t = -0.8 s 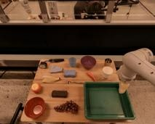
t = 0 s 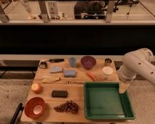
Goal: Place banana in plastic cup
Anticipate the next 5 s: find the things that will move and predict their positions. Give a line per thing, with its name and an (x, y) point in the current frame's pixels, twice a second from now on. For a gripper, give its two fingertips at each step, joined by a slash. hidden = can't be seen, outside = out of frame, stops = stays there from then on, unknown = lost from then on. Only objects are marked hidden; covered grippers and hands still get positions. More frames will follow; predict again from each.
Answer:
robot's right gripper: (121, 91)/(117, 73) (121, 91)/(117, 73) (121, 91)/(117, 73) (119, 91)/(114, 73) (113, 93)/(107, 74) (107, 94)/(100, 75) (102, 95)/(95, 76) (94, 97)/(87, 78) (88, 97)/(81, 78) (80, 98)/(73, 79) (73, 98)/(66, 79)

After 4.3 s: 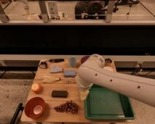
robot's right gripper: (82, 98)/(75, 79) (77, 98)/(70, 79) (71, 98)/(64, 79) (66, 98)/(60, 79) (62, 97)/(55, 79) (60, 95)/(53, 77) (58, 92)/(51, 75) (55, 90)/(48, 73) (55, 86)/(50, 74) (54, 78)/(52, 75) (54, 75)/(54, 73)

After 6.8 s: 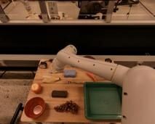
robot's right gripper: (53, 75)/(50, 66) (54, 79)/(47, 65) (51, 81)/(44, 66) (50, 83)/(43, 69) (48, 84)/(40, 71) (46, 83)/(38, 71) (48, 83)/(40, 71) (49, 83)/(41, 72) (52, 83)/(44, 72) (54, 83)/(46, 72) (52, 82)/(47, 74)

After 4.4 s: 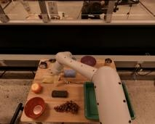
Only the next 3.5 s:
yellow banana: (51, 80) (51, 78) (50, 76) (50, 74) (53, 68) (55, 62) (55, 61) (59, 61)
robot's right gripper: (53, 83)/(46, 72) (53, 83)/(47, 73) (51, 79)/(49, 76) (51, 71)/(50, 70) (57, 63)/(57, 62) (58, 62)/(58, 61) (60, 60)/(60, 59) (63, 60)/(63, 59)

